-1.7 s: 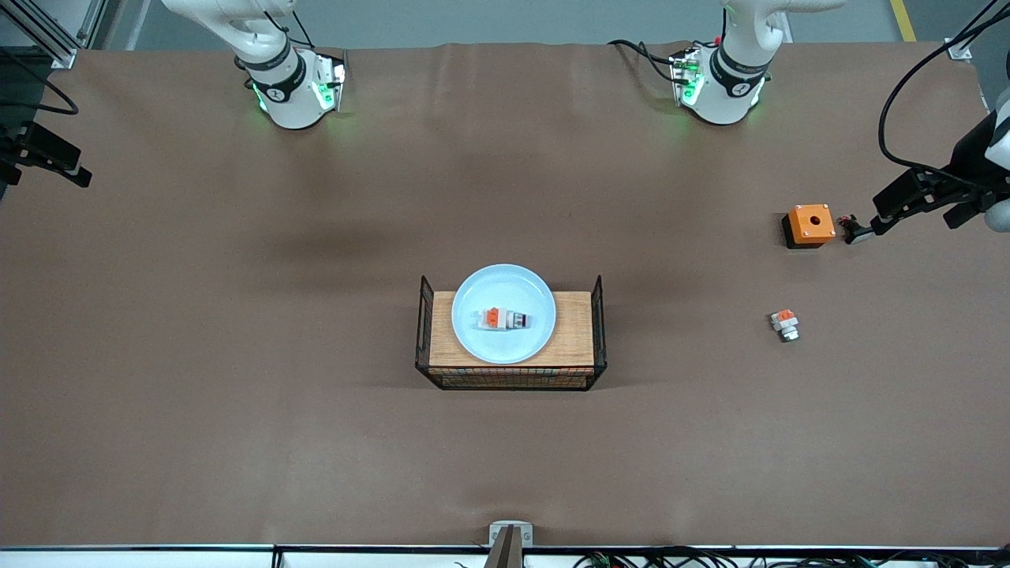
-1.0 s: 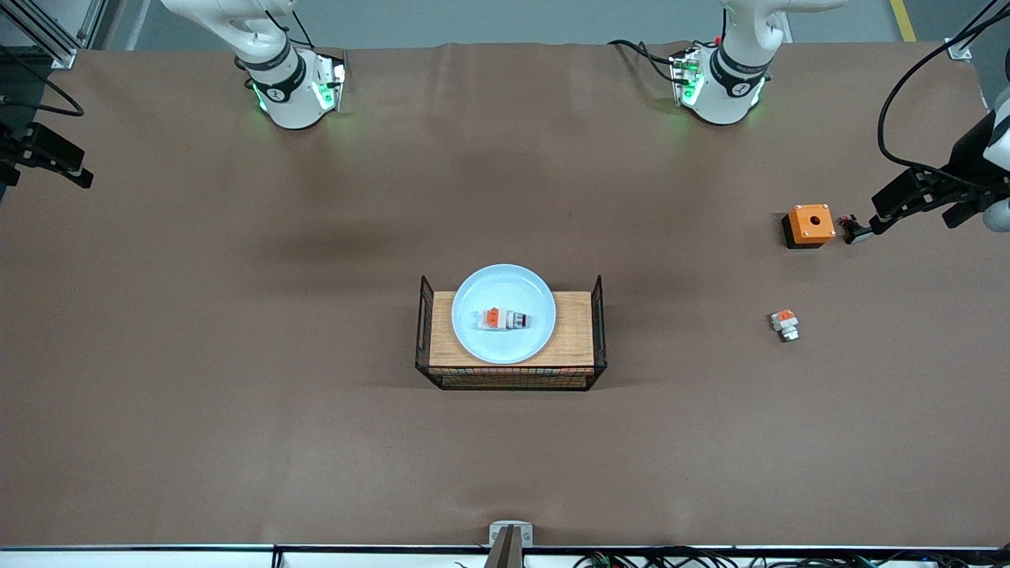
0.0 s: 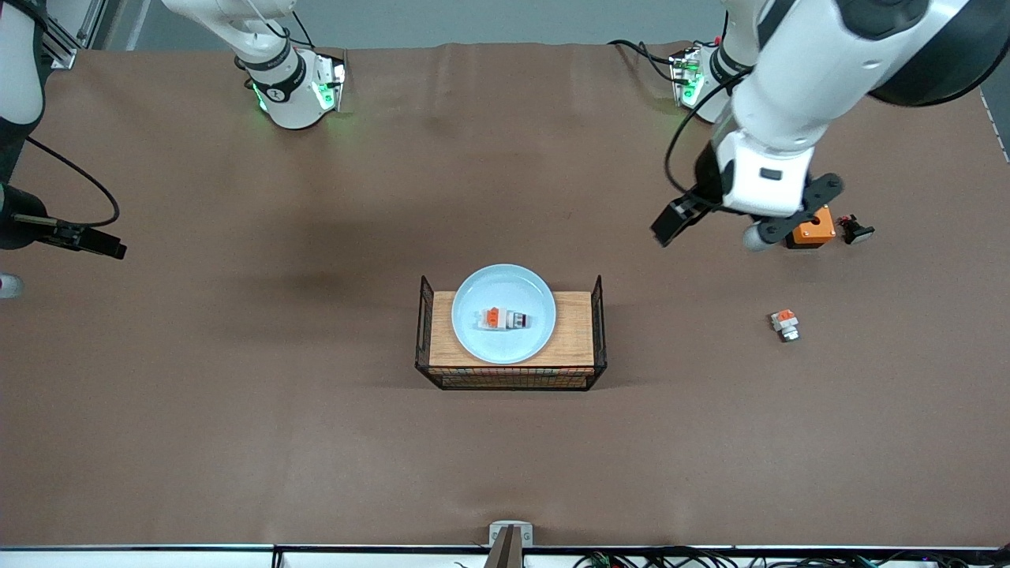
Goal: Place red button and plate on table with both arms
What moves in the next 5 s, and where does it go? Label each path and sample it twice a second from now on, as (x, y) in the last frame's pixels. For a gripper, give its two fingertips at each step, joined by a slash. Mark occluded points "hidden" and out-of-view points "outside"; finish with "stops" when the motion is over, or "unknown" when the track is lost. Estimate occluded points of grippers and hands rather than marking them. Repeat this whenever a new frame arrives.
robot's left gripper: (661, 241)/(705, 209) (589, 268)/(618, 227) (538, 287)/(554, 241) (533, 309)/(535, 260) (511, 326)/(509, 277) (500, 337)/(498, 291) (500, 338)/(499, 292) (499, 337)/(499, 293) (497, 331)/(497, 300) (496, 328)/(496, 308) (505, 328)/(506, 307)
robot's right gripper: (66, 240)/(122, 252) (151, 223)/(191, 259) (198, 218)/(226, 263) (211, 216)/(238, 263) (222, 215)/(247, 262) (226, 214)/(251, 262) (229, 213)/(253, 261) (229, 213)/(253, 261) (230, 213)/(255, 261) (275, 203)/(299, 251) (362, 194)/(382, 241)

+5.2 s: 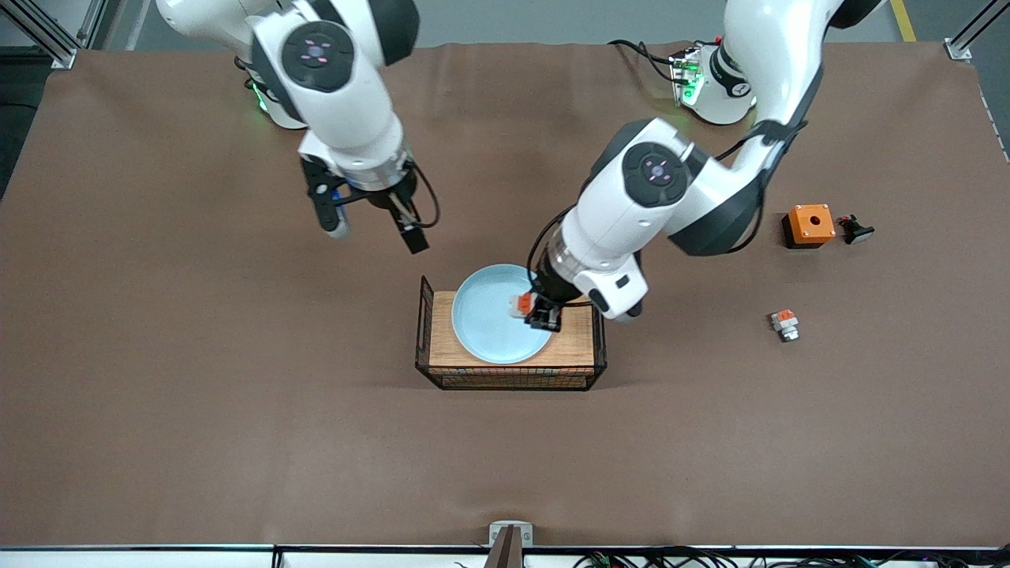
light blue plate: (503, 314) (503, 314) (503, 314) (503, 314) (503, 314) (515, 317) (513, 304) (498, 269) (433, 261) (340, 289) (264, 324)
red button with white and orange body: (533, 308) (606, 277) (679, 247) (727, 264) (729, 292) (735, 302) (726, 307) (719, 310) (717, 316) stops
robot's left gripper: (527, 322)/(529, 300) (592, 275)/(602, 254) (669, 259)/(688, 245) (714, 270)/(735, 262) (716, 294)/(736, 291) (731, 304)/(750, 302) (715, 309)/(733, 308) (712, 308)/(729, 308) (707, 315)/(724, 315) (701, 320)/(739, 320) (719, 330)/(764, 330)
robot's right gripper: (401, 200)/(419, 246) (459, 221)/(473, 263) (480, 238)/(492, 279) (489, 256)/(500, 295) (491, 265)/(500, 297) (500, 275)/(502, 282) (501, 262)/(502, 263) (487, 223)/(487, 224) (413, 205)/(414, 206) (283, 261)/(285, 262) (214, 311)/(215, 311)

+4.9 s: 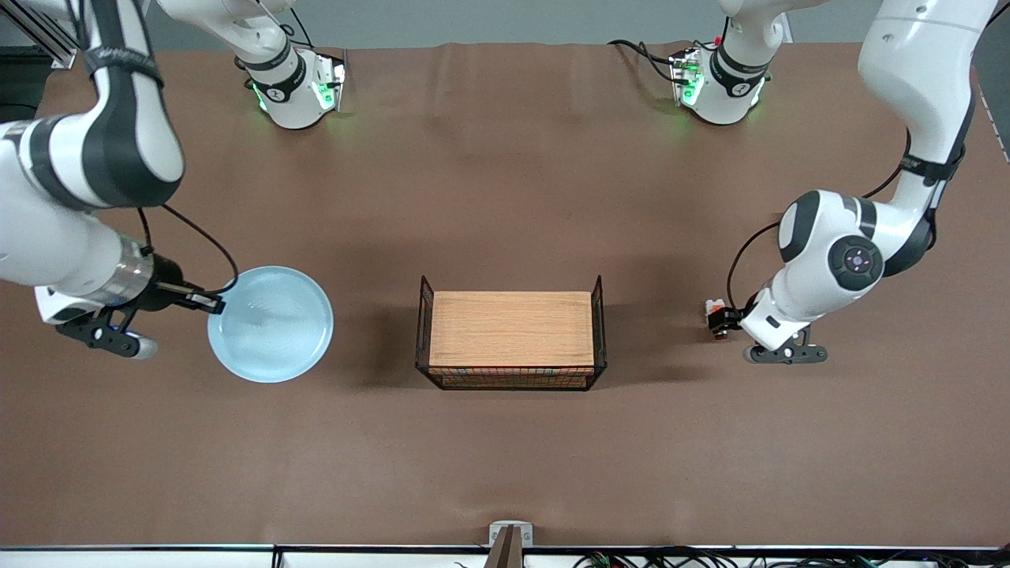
light blue plate: (270, 323) (228, 328) (226, 322) (235, 325) (239, 329) stops
robot's left gripper: (715, 330)/(759, 330) (770, 320)/(819, 318) (813, 291)/(869, 286) (819, 279)/(876, 273) (830, 279)/(888, 273) (854, 276)/(915, 269) (880, 272)/(944, 264) (886, 266)/(951, 257) (892, 241)/(958, 232) stops
robot's right gripper: (220, 306)/(222, 306) (182, 325)/(183, 325) (187, 321)/(188, 321) (197, 323)/(198, 323) (199, 326)/(201, 326) (181, 336)/(200, 336) (163, 335)/(197, 336) (138, 282)/(188, 289) (87, 256)/(143, 262) (63, 249)/(122, 256) (30, 222)/(93, 230)

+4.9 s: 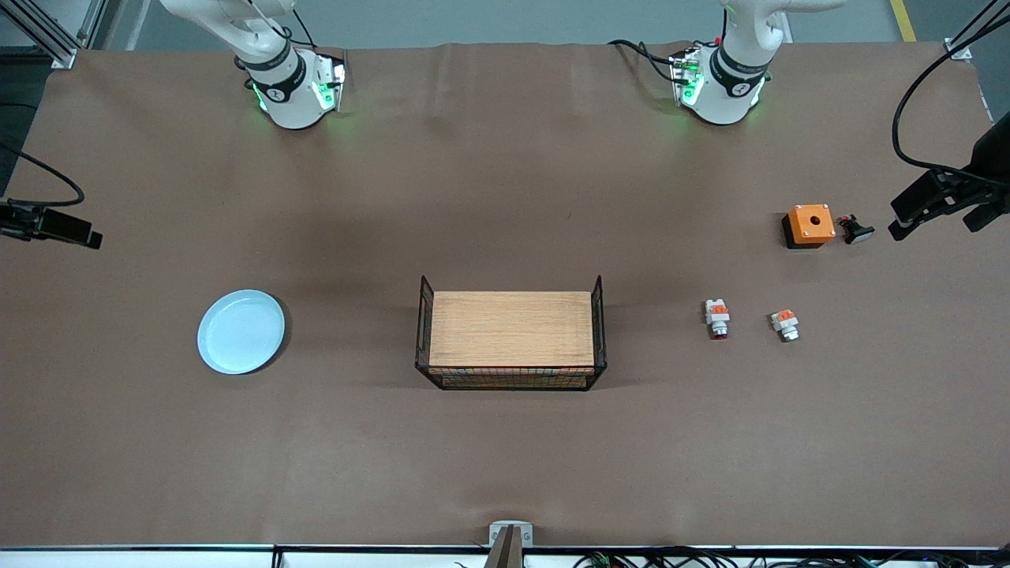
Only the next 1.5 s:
robot's left gripper: (896, 235)/(965, 227) (895, 236)/(964, 227) (895, 235)/(964, 227) (880, 214)/(948, 207)
robot's right gripper: (35, 236)/(98, 243) outside/(63, 197) (32, 173)/(93, 178) (29, 175)/(94, 178)

